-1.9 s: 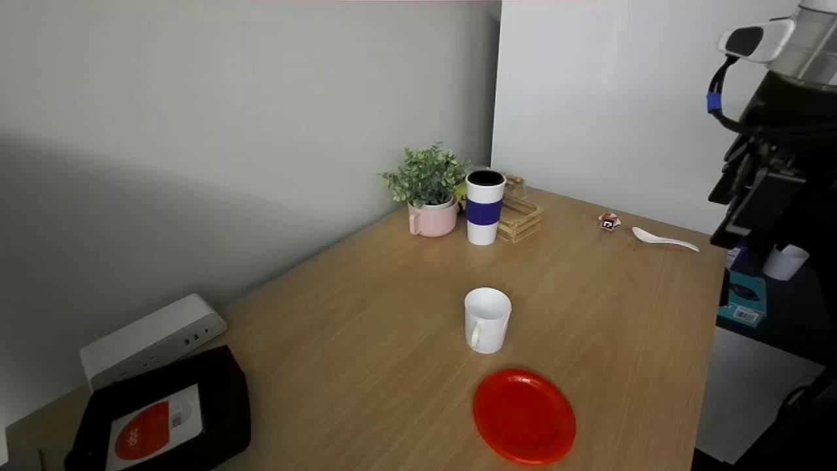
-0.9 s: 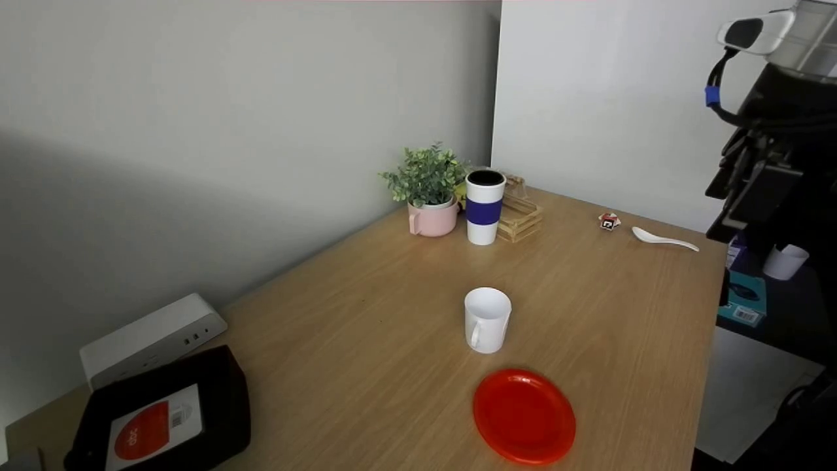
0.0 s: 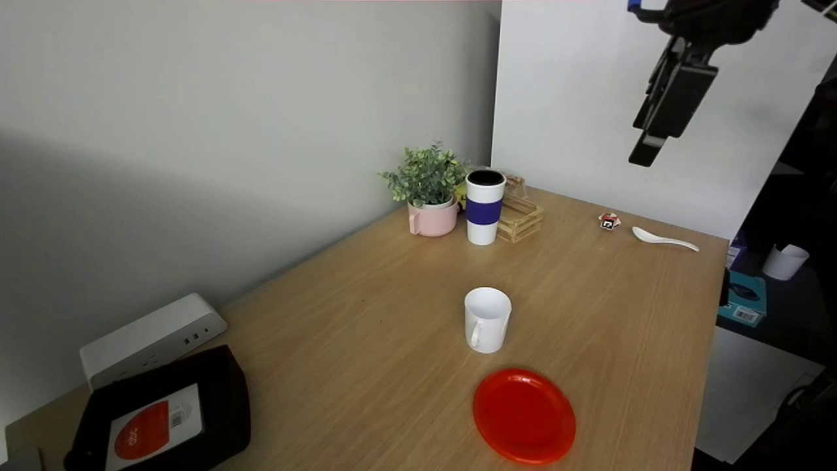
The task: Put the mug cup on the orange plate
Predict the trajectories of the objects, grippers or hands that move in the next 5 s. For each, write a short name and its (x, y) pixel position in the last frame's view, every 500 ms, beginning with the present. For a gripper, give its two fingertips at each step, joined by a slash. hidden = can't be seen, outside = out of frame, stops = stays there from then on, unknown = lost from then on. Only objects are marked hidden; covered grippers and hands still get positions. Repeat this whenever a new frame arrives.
gripper: (640, 127)/(640, 160) (593, 128)/(590, 153) (591, 130)/(587, 155) (556, 163)/(556, 183) (527, 205)/(526, 226) (519, 215)/(517, 236) (509, 221)/(506, 242) (488, 249)/(486, 270) (483, 265)/(478, 289) (490, 264)/(482, 289) (497, 275)/(490, 300)

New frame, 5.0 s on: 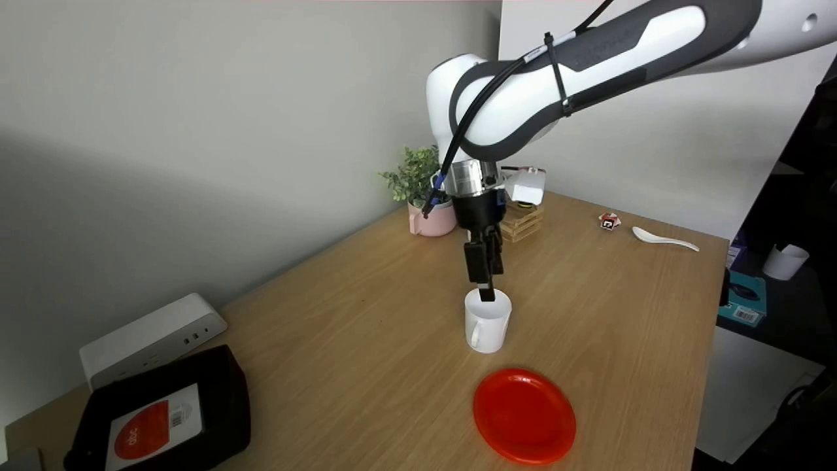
white mug: (487, 321) (487, 321) (487, 322) (482, 326) (476, 329) (480, 346) (484, 360) (489, 361) (518, 385) (531, 393) (540, 400)
orange-red plate: (524, 416) (524, 416) (524, 416) (524, 416) (524, 416) (526, 417) (531, 421) (531, 421) (535, 421) (545, 430) (544, 428)
gripper: (497, 275)/(490, 300) (498, 293)/(493, 315) (495, 304)/(493, 312) (485, 306)/(485, 306) (478, 305)/(478, 305) (487, 325)/(487, 325) (491, 336)/(491, 337) (493, 335)/(493, 336) (523, 357)/(523, 358) (536, 366)/(536, 367) (539, 370)/(539, 371)

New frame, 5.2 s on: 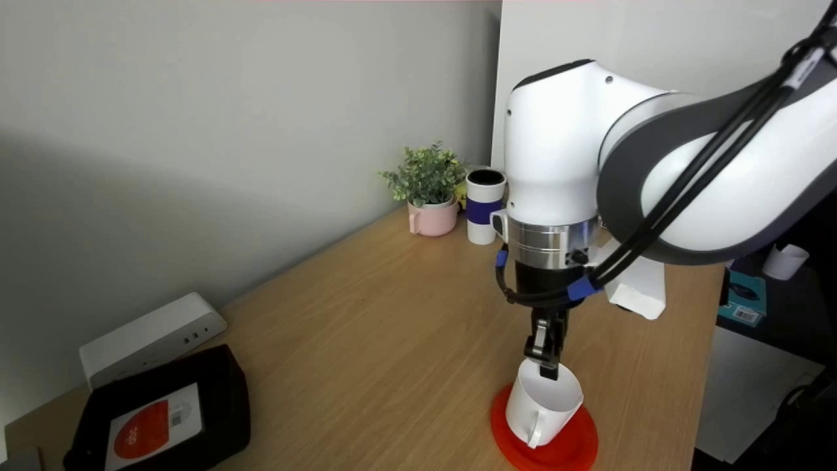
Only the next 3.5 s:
white mug: (543, 403) (565, 413) (570, 406) (566, 404) stops
gripper: (548, 373)/(548, 374) (571, 383)/(571, 384) (577, 378)/(576, 379) (591, 370)/(584, 388) (593, 354)/(580, 397) (609, 341)/(603, 395) (641, 328)/(644, 388) (641, 329)/(644, 390)

